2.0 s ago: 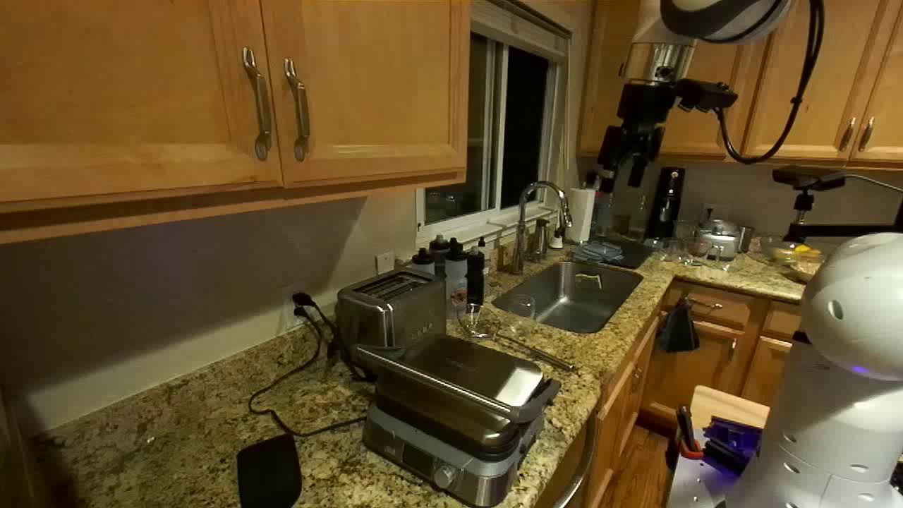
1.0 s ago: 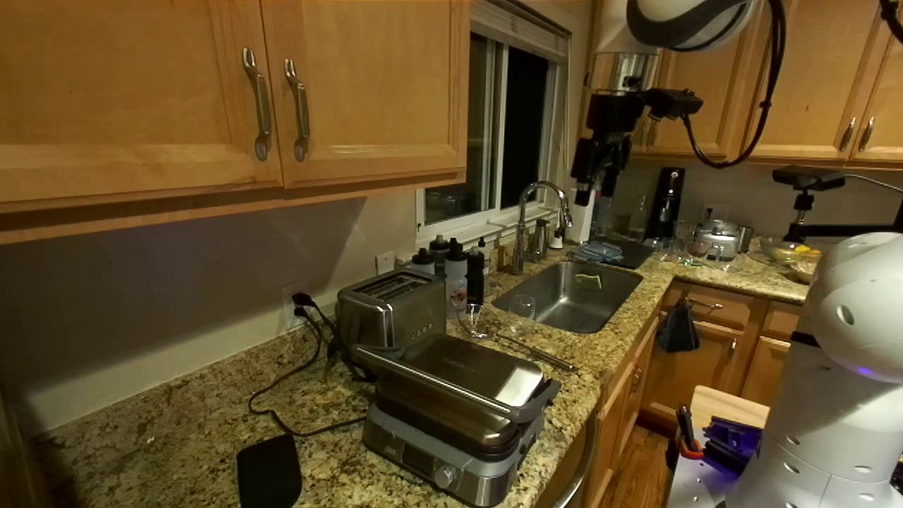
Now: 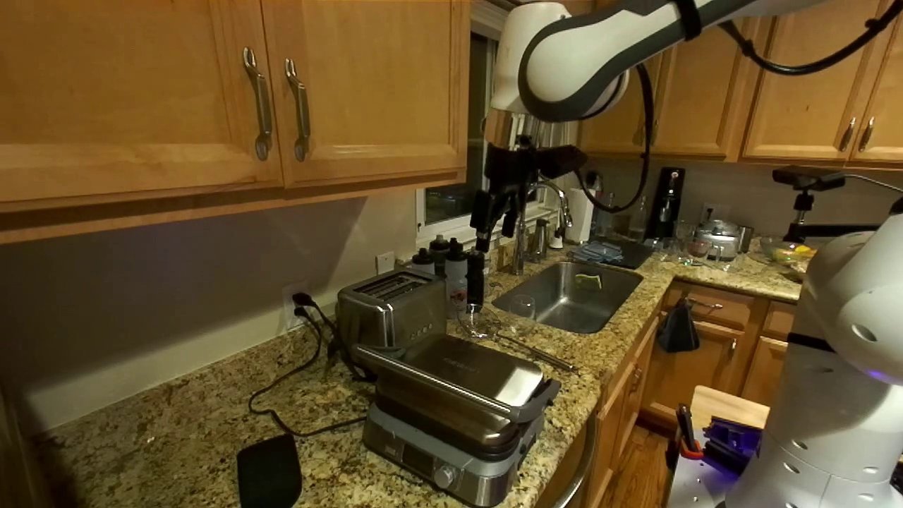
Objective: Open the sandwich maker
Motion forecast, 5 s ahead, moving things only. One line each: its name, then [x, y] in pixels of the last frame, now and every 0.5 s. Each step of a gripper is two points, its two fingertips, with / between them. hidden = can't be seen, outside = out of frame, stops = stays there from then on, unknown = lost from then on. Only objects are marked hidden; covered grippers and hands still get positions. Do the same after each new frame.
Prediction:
gripper: [506, 235]/[483, 248] [497, 242]/[478, 257] [484, 259]/[461, 275] [459, 301]/[434, 323] [452, 332]/[427, 356] [449, 335]/[423, 358] [435, 355]/[409, 381] [432, 374]/[410, 397] [424, 395]/[415, 405] [418, 396]/[415, 399] [415, 390]/[413, 393]

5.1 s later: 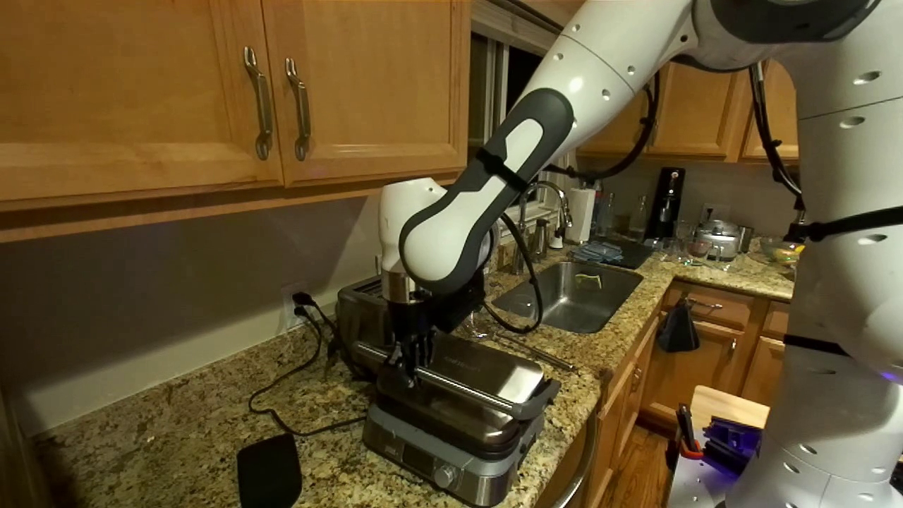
steel sandwich maker: [454, 416] [456, 411] [457, 402] [458, 400] [459, 401] [461, 395] [466, 388] [469, 384] stops
gripper: [416, 389]/[413, 391] [423, 363]/[421, 366] [444, 318]/[443, 320] [452, 307]/[451, 309] [450, 311]/[448, 313] [453, 304]/[452, 306] [486, 273]/[485, 275] [509, 273]/[508, 274] [518, 274]/[516, 276] [529, 278]/[527, 279] [534, 282]/[532, 283]

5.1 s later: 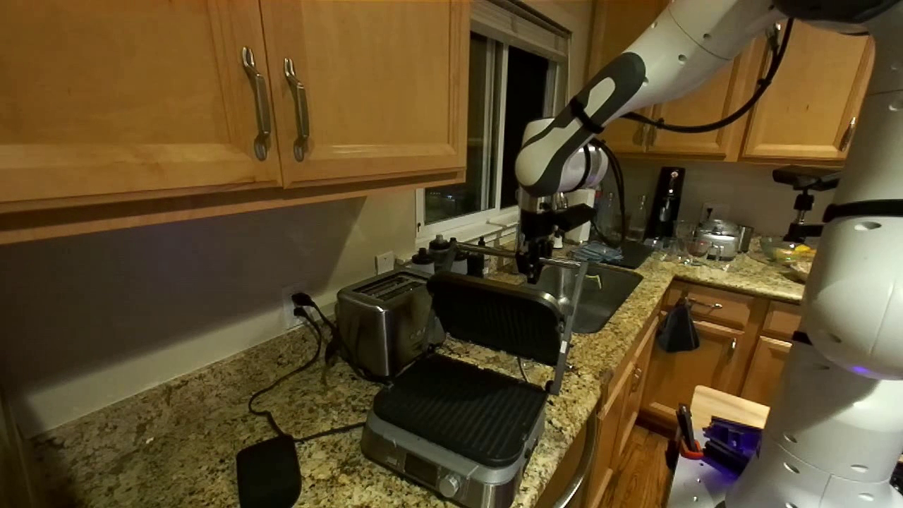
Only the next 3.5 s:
gripper: [534, 282]/[533, 283] [541, 286]/[539, 287] [546, 290]/[544, 291] [549, 292]/[541, 297] [549, 281]/[534, 294] [545, 260]/[531, 276] [543, 235]/[529, 251] [544, 226]/[527, 237]

